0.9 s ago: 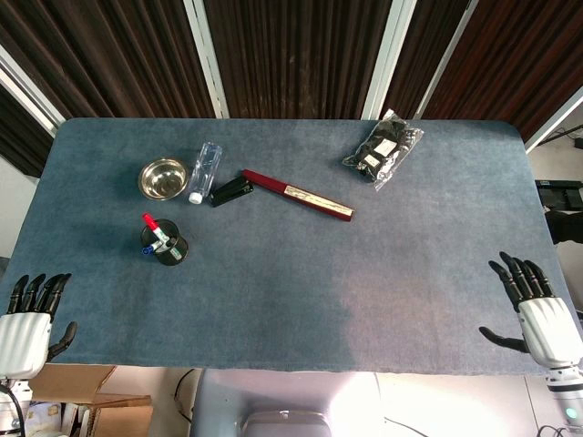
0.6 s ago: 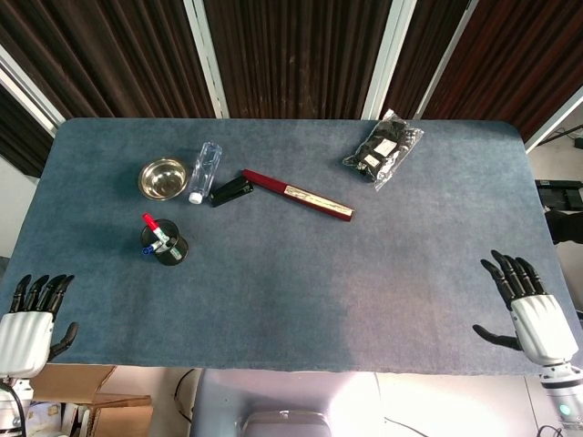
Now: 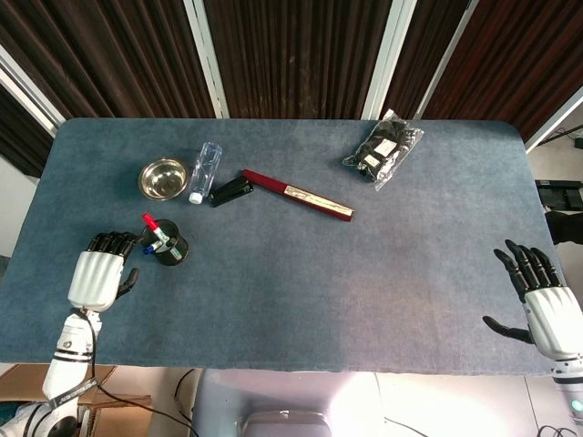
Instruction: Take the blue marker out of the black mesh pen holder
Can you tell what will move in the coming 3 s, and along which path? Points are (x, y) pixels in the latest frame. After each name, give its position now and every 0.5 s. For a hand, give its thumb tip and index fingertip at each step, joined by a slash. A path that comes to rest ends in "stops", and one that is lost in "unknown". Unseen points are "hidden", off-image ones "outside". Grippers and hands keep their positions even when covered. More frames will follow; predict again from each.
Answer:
blue-capped marker: (161, 244) (161, 244) (163, 245) (156, 242) (201, 237) hidden (249, 249)
left robot hand: (137, 269)/(140, 238) (148, 260)/(151, 239) (153, 253)/(155, 239) (151, 253)/(152, 239) (199, 248)/(204, 233) (238, 238)/(245, 220) (236, 249)/(247, 206)

